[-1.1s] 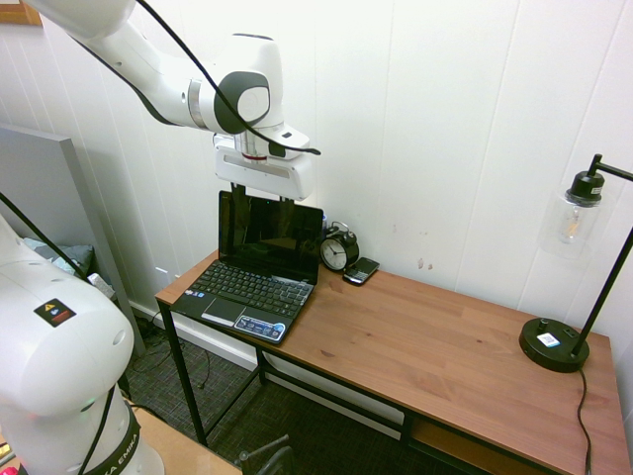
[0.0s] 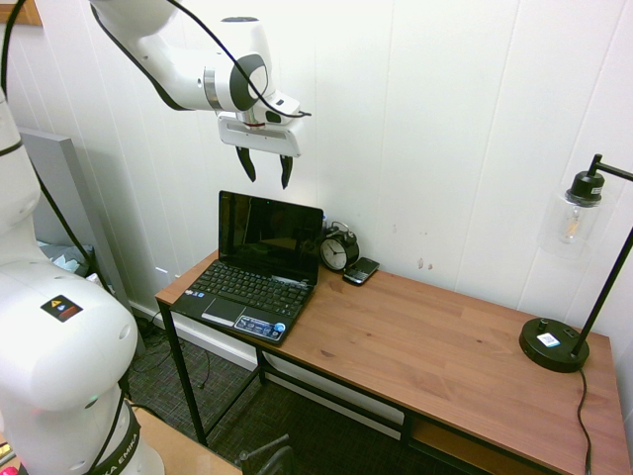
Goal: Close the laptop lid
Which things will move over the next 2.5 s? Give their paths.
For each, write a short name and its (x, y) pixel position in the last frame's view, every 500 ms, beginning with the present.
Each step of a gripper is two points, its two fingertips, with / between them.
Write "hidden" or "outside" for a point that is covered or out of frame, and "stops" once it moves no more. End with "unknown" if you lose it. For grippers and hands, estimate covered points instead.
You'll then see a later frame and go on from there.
gripper: (286, 185)/(257, 179) (289, 203)/(263, 195) (285, 206)/(268, 200) (282, 207)/(276, 205) (277, 210)/(277, 210) (267, 234)/(267, 234)

